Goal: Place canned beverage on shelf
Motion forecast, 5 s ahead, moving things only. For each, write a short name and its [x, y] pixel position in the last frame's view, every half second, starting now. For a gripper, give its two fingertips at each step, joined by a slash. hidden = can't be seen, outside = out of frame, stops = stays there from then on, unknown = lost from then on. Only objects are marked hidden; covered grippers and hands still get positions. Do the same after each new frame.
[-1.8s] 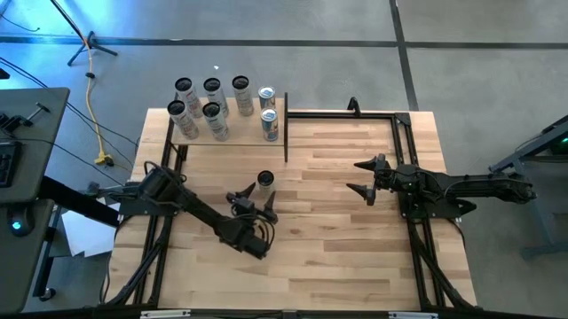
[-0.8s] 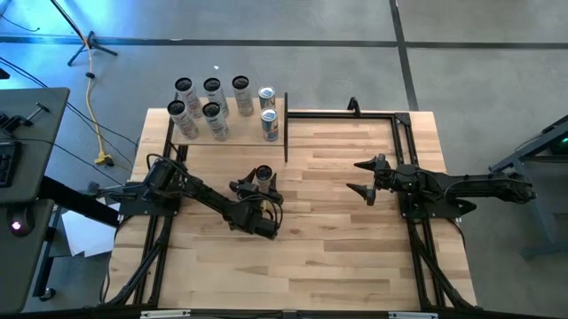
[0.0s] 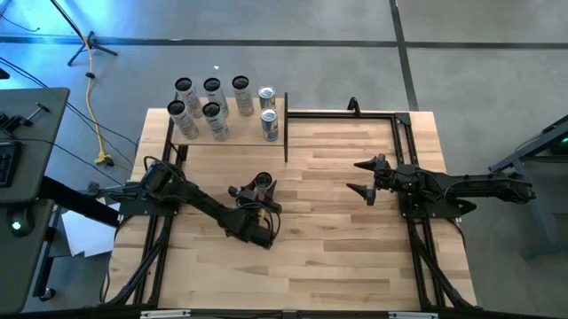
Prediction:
slim silver can with black lid: [264, 189] [254, 175] [246, 146] [241, 135] [242, 125] stops
robot's left gripper: [261, 175]/[272, 179] [251, 161]/[263, 165] [240, 132]/[252, 133] [235, 122]/[247, 121] [234, 112]/[246, 111] [239, 107]/[251, 106] [236, 109]/[251, 108] [235, 109]/[251, 108] [232, 111]/[252, 110] [233, 117]/[254, 118] [244, 180]/[261, 197]

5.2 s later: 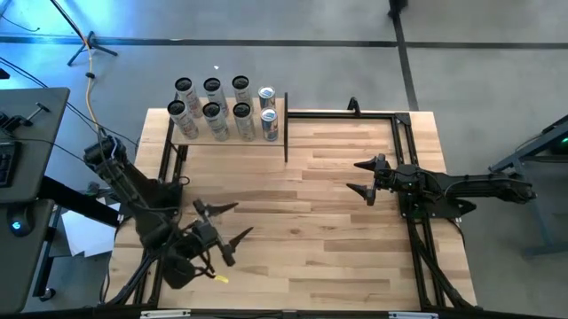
robot's left gripper: [240, 202]/[253, 223] [243, 217]/[252, 240] [265, 199]/[275, 219] [265, 173]/[272, 185] [250, 158]/[254, 164] [243, 158]/[244, 162] [229, 153]/[229, 159] [218, 144]/[220, 149] [218, 151]/[220, 156] [221, 162]/[222, 167] [223, 170]/[223, 173]

